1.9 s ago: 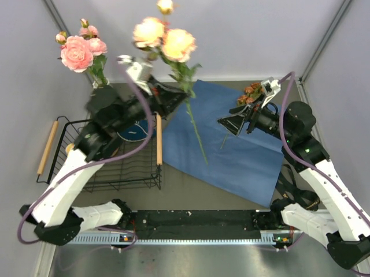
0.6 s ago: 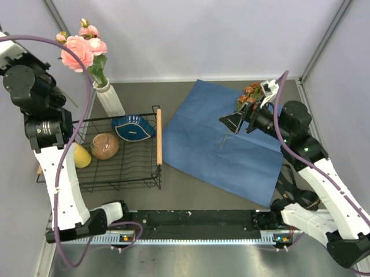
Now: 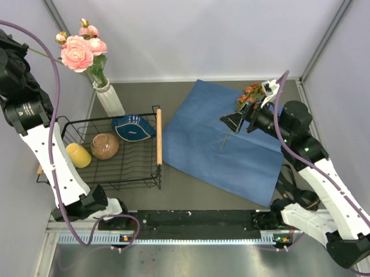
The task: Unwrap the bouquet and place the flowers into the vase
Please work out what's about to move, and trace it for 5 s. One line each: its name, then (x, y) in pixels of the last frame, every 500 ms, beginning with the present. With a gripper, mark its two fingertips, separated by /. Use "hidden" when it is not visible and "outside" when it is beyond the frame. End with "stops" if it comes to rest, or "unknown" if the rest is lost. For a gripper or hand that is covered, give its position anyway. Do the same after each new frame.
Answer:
peach rose stem: (3, 35) (3, 26) (12, 34) (26, 36) (34, 39) (40, 43) (45, 45) (51, 44) (52, 49) (54, 55) (55, 58)
pink rose stem: (86, 56) (86, 56) (86, 56) (86, 56) (87, 56) (88, 57) (89, 56) (90, 55) (90, 55) (93, 52) (95, 50)
robot's left gripper: outside (12, 30)/(12, 30) (34, 45)/(34, 45) (48, 48)/(48, 48) (60, 55)/(60, 55) (72, 63)/(72, 63) (71, 61)/(71, 61) (74, 59)/(75, 58) (69, 60)/(77, 56) (66, 68)/(85, 57) (68, 75)/(87, 64)

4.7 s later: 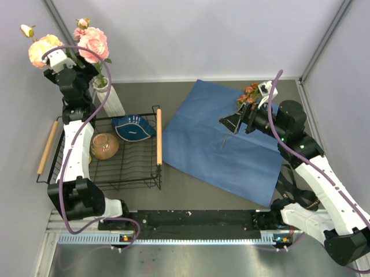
rust-orange rose stem: (243, 106) (243, 106) (243, 106) (243, 106) (243, 106) (243, 107) (241, 106) (240, 86) (234, 72) (229, 74) (227, 78)
robot's left gripper: (67, 71)/(86, 60) (68, 76)/(87, 65) (68, 74)/(87, 62) (80, 96)/(97, 84) (164, 118)/(176, 120) (193, 134)/(203, 139) (198, 138)/(207, 143) (199, 132)/(209, 138) (213, 126)/(222, 129) (220, 126)/(220, 126) (215, 130)/(215, 130)
robot's right gripper: (220, 119)/(234, 115) (220, 119)/(234, 115) (220, 119)/(233, 115) (218, 119)/(232, 117) (237, 113)/(251, 124) (239, 114)/(247, 120) (237, 111)/(242, 113) (239, 104)/(239, 104) (229, 88)/(229, 88) (226, 91)/(226, 91) (221, 101)/(224, 100)

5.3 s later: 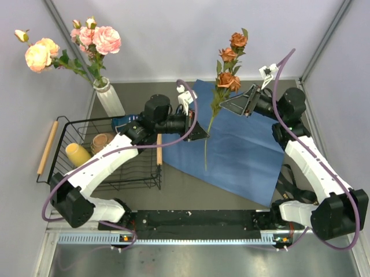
rust-orange rose stem: (224, 83) (224, 88) (221, 91) (211, 70) (199, 42) (183, 41) (166, 42) (149, 43) (146, 43) (145, 43) (151, 43)
robot's left gripper: (210, 136)/(210, 136) (208, 140)/(208, 140) (204, 144)/(204, 144) (192, 141)/(199, 147) (94, 132)/(114, 139) (71, 142)/(94, 145) (58, 146)/(82, 145) (59, 147)/(83, 146) (61, 147)/(85, 146) (62, 147)/(86, 145) (106, 127)/(131, 130)
robot's right gripper: (219, 103)/(221, 102) (219, 101)/(220, 100) (216, 100)/(216, 100) (211, 99)/(211, 99) (195, 50)/(195, 50) (156, 29)/(156, 29) (151, 37)/(151, 37) (140, 49)/(140, 49) (136, 52)/(136, 52) (137, 51)/(137, 51) (146, 41)/(146, 41)

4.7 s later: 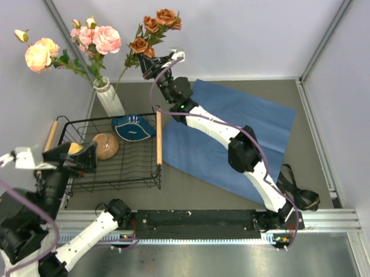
rust-orange rose stem: (145, 42) (156, 45) (167, 49) (176, 52) (175, 55) (173, 55) (173, 53) (175, 50) (179, 50) (183, 54) (185, 57)
robot's left gripper: (71, 141)/(96, 141) (127, 98)/(150, 104) (153, 64)/(168, 70) (169, 70)/(173, 72) (167, 67)/(178, 73) (161, 57)/(173, 62) (163, 75)/(173, 81) (163, 79)/(181, 85) (171, 72)/(181, 76) (167, 66)/(182, 74) (172, 75)/(182, 81)
robot's right gripper: (138, 53)/(138, 53) (158, 43)/(158, 43) (173, 59)/(173, 59) (172, 65)/(172, 65) (171, 69)/(171, 69) (168, 74)/(168, 74) (169, 66)/(169, 66) (173, 57)/(173, 57) (174, 64)/(174, 64) (179, 63)/(179, 63) (180, 67)/(180, 67)

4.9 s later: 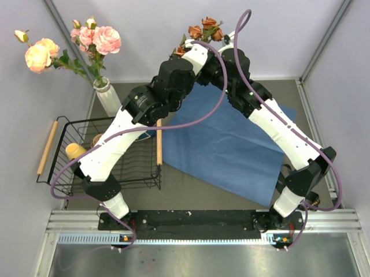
rust-orange rose stem: (185, 57) (185, 58) (175, 60) (165, 57) (167, 48) (172, 52) (166, 51) (156, 50) (149, 47) (139, 44) (127, 41)
robot's left gripper: (171, 74)/(182, 80) (172, 78)/(177, 81) (172, 78)/(172, 78) (148, 78)/(148, 78) (152, 65)/(152, 65) (157, 61)/(157, 61) (152, 55)/(152, 55) (144, 59)/(144, 59) (138, 58)/(138, 58) (129, 56)/(129, 56) (115, 59)/(115, 59)
robot's right gripper: (180, 66)/(180, 66) (180, 69)/(180, 69) (180, 67)/(183, 70) (213, 53)/(220, 62) (224, 58)/(232, 62) (214, 65)/(222, 70) (212, 66)/(220, 70) (210, 68)/(218, 73) stops

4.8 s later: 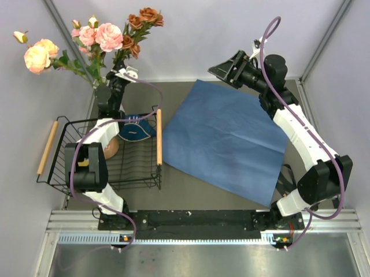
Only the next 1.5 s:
rust-orange rose stem: (131, 42) (117, 40) (116, 48) (115, 56)
robot's left gripper: (121, 58)/(121, 58) (111, 63)/(111, 63) (108, 67)/(108, 67) (107, 73)/(111, 73)

